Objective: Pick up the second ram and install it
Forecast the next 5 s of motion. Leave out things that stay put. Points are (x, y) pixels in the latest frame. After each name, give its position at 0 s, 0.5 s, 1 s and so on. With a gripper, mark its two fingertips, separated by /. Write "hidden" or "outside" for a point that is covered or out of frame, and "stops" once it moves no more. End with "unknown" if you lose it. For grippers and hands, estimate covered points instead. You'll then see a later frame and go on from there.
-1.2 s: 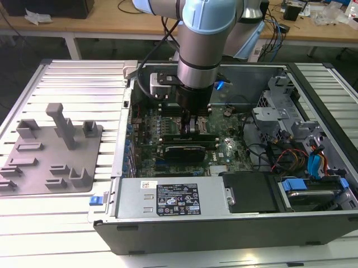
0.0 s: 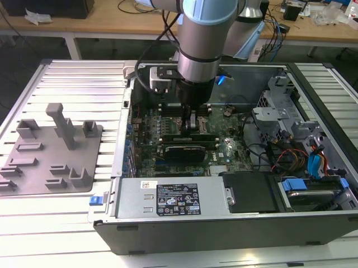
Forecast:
gripper: (183, 137)/(183, 139) (184, 134)/(184, 136) (191, 134)/(191, 136) (191, 135)/(191, 135) (191, 135)/(191, 135) (191, 135)/(191, 135) (191, 135)/(191, 135) (192, 135)/(192, 135) (198, 135)/(198, 135) (203, 135)/(203, 135) (210, 135)/(210, 135)

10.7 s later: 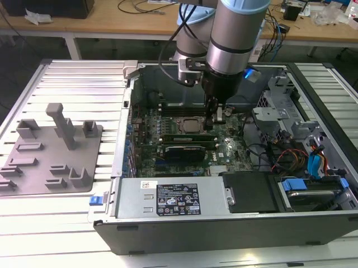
gripper: (205, 135)/(205, 135) (198, 135)/(198, 135) (191, 135)/(191, 135) (187, 135)/(187, 135) (182, 137)/(182, 137) (181, 137)/(181, 137) (181, 137)/(181, 137) (181, 138)/(181, 138) (181, 139)/(181, 139) stops

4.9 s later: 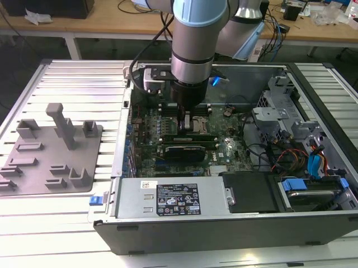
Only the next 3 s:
gripper: (180, 141)/(180, 141) (180, 142)/(180, 142) (180, 143)/(180, 143) (180, 137)/(180, 137) (182, 137)/(182, 137) (189, 137)/(189, 137) (192, 137)/(192, 137)

